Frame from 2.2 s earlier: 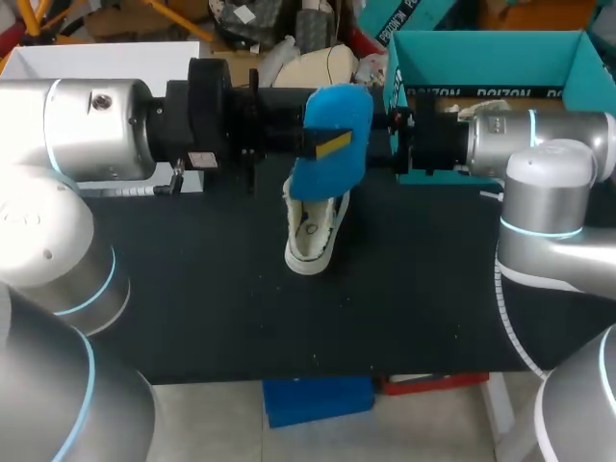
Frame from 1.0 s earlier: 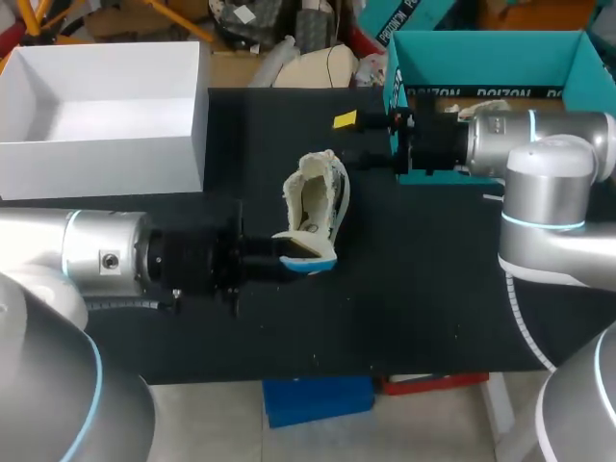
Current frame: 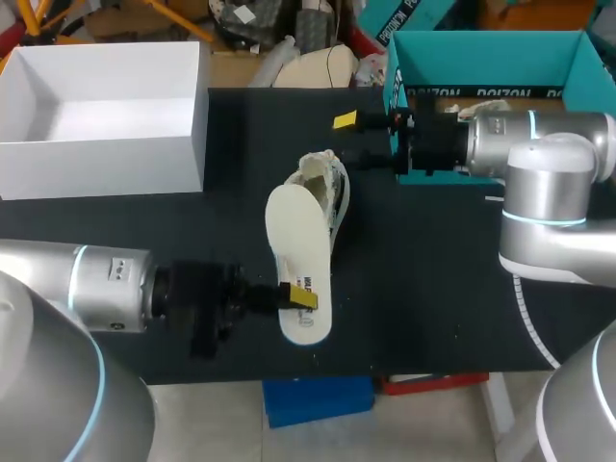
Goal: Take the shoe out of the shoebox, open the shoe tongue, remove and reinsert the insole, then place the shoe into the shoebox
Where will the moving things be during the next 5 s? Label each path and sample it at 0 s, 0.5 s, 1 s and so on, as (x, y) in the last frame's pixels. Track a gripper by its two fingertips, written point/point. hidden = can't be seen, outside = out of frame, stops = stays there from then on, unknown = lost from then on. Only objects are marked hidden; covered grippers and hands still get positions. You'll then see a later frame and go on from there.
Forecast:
white and blue insole: (299, 263) (295, 272) (295, 261) (301, 219) (308, 189) (310, 174) stops
robot's left gripper: (315, 303)/(314, 305) (320, 316)/(319, 317) (309, 303)/(309, 305) (308, 256)/(308, 258) (318, 226)/(318, 227) (319, 205)/(319, 207) stops
robot's right gripper: (333, 125)/(338, 155) (333, 125)/(338, 155) (333, 125)/(338, 155) (333, 125)/(338, 154) (333, 125)/(338, 155) (333, 125)/(338, 155) (333, 125)/(338, 155) (333, 125)/(338, 155) (322, 134)/(324, 165) (308, 157)/(309, 174) (304, 155)/(306, 167)

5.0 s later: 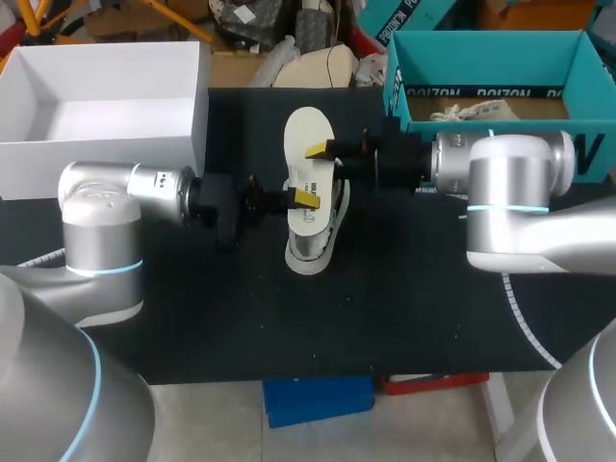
robot's left gripper: (318, 204)/(318, 207) (318, 204)/(318, 207) (316, 200)/(316, 206) (290, 182)/(277, 202) (300, 184)/(268, 197) (315, 181)/(273, 196) (328, 179)/(278, 193) (327, 179)/(272, 186) (325, 149)/(270, 153) (318, 112)/(267, 116) (323, 86)/(274, 92)

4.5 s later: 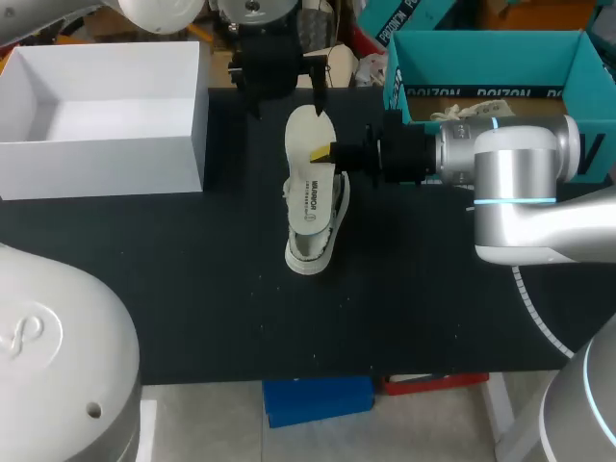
robot's left gripper: (318, 112)/(267, 116) (323, 86)/(274, 92) (336, 105)/(285, 107) (341, 159)/(285, 161) (330, 199)/(273, 206) (298, 188)/(245, 204) (285, 185)/(242, 210) (281, 183)/(244, 212) (255, 171)/(236, 206) (250, 174)/(238, 208) (238, 171)/(242, 207)

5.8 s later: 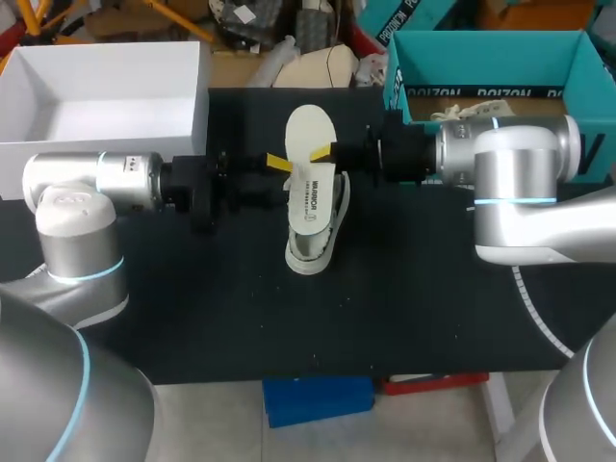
white and blue insole: (310, 169) (310, 169) (310, 169) (310, 169) (303, 176) (291, 188) (280, 199) (276, 209) (274, 230) (279, 244) (289, 242)
robot's left gripper: (289, 170)/(291, 195) (303, 177)/(303, 189) (313, 174)/(313, 183) (313, 170)/(313, 179) (314, 172)/(314, 174) (304, 186)/(303, 188) (280, 205)/(279, 207) (283, 214)/(282, 217) (278, 230)/(277, 233) (272, 259)/(270, 261) (286, 253)/(284, 254)
robot's right gripper: (309, 158)/(309, 160) (309, 158)/(309, 160) (309, 158)/(309, 160) (309, 158)/(309, 160) (310, 156)/(310, 158) (318, 154)/(331, 171) (330, 164)/(357, 177) (331, 174)/(361, 182) (351, 205)/(383, 213) (366, 220)/(399, 228) (366, 219)/(399, 227)

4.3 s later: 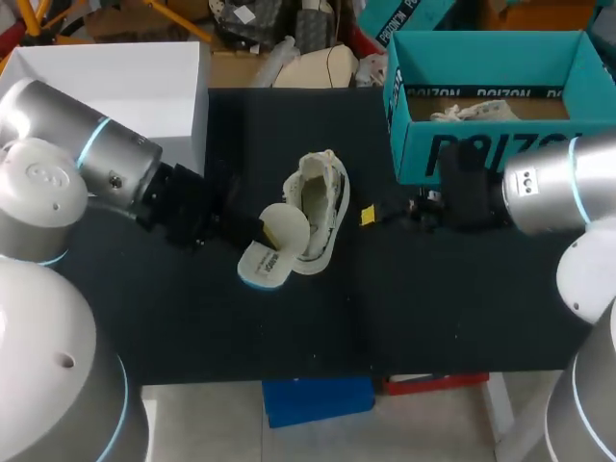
white and blue insole: (275, 244) (285, 243) (295, 238) (306, 219) (307, 219) (309, 219) (308, 215) (311, 208) (315, 208) (317, 214) (316, 214)
robot's left gripper: (278, 248)/(277, 250) (277, 258)/(275, 259) (298, 241)/(296, 243) (309, 224)/(308, 225) (321, 212)/(310, 222) (306, 226)/(295, 235) (296, 231)/(294, 232) (304, 219)/(302, 220) (310, 219)/(308, 220) (316, 230)/(312, 231) (328, 208)/(294, 216)

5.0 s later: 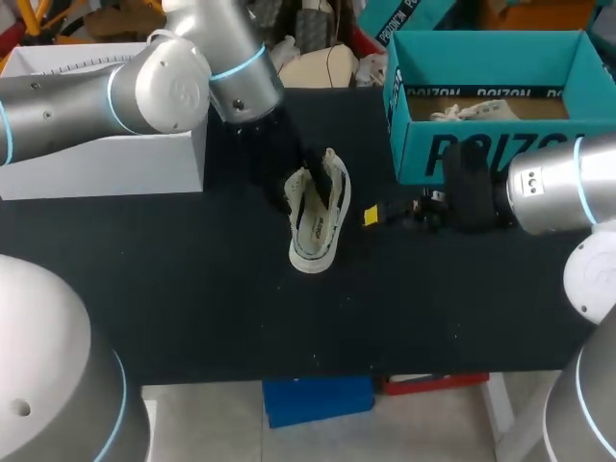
robot's left gripper: (328, 208)/(294, 216) (305, 234)/(300, 234) (308, 239)/(308, 239) (315, 245)/(315, 245) (309, 184)/(309, 184) (295, 138)/(295, 138) (318, 156)/(318, 156) (305, 183)/(305, 183) (304, 168)/(304, 168) (315, 196)/(315, 196) (311, 192)/(311, 192)

